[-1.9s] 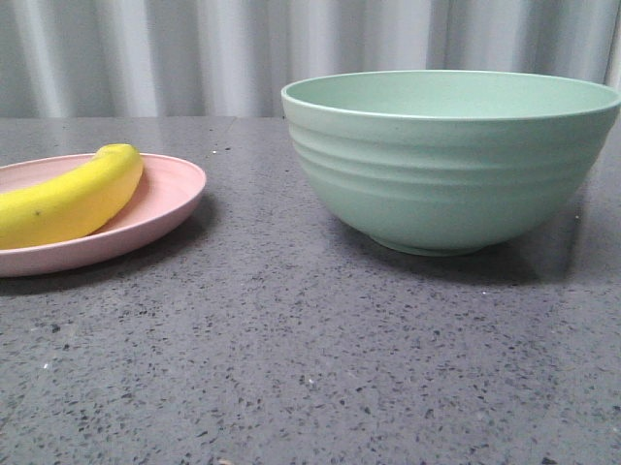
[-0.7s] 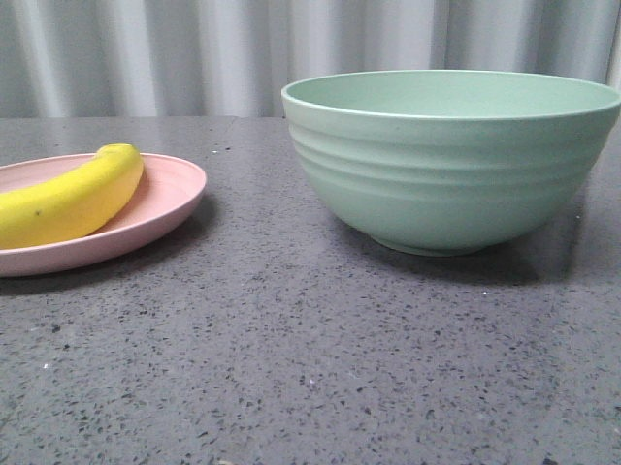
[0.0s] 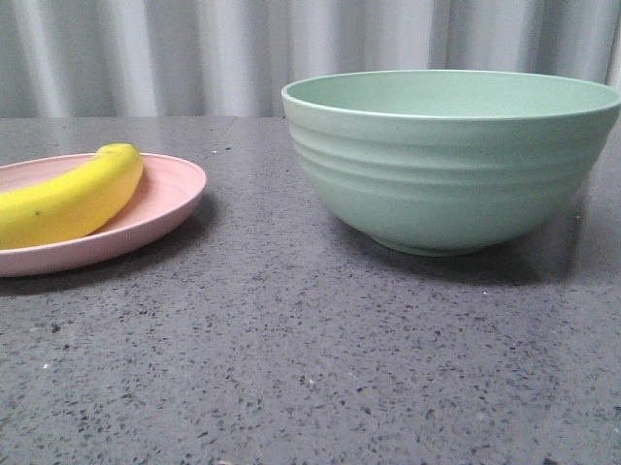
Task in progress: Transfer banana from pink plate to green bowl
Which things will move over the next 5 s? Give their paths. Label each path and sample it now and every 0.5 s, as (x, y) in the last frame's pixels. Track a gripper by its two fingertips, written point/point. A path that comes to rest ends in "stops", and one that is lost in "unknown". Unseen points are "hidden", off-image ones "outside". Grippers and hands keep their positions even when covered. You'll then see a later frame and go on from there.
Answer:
yellow banana: (60, 201) (60, 201) (60, 201) (60, 201) (60, 201) (60, 201) (60, 201) (60, 201) (60, 201) (52, 200) (71, 124)
left black gripper: outside outside outside outside outside outside outside outside (95, 205)/(66, 174) (96, 214)/(71, 178) (139, 139)/(114, 104)

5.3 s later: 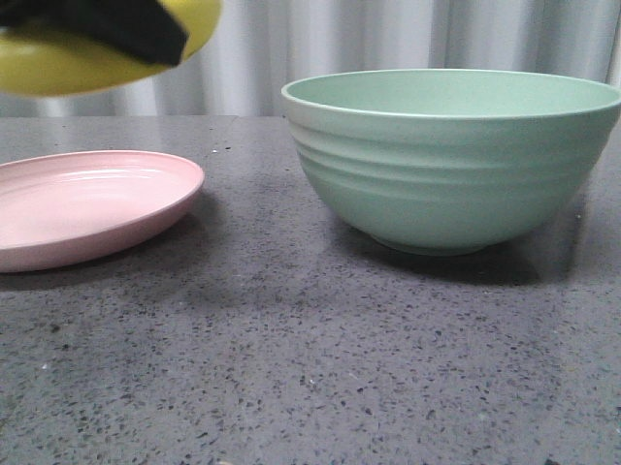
yellow banana: (95, 48) (169, 42) (177, 46) (172, 56) (176, 51) (231, 35) (287, 19) (374, 28) (482, 70) (468, 101) (449, 115)
left black gripper: (180, 58)/(155, 27) (282, 47)/(257, 19) (289, 53)/(264, 23) (282, 65)/(259, 33) (288, 58)/(264, 27) outside outside outside outside outside outside
right black gripper: outside outside (342, 18)/(522, 1) (328, 46)/(497, 28) (329, 46)/(495, 27) outside outside outside outside (412, 39)/(502, 49) outside

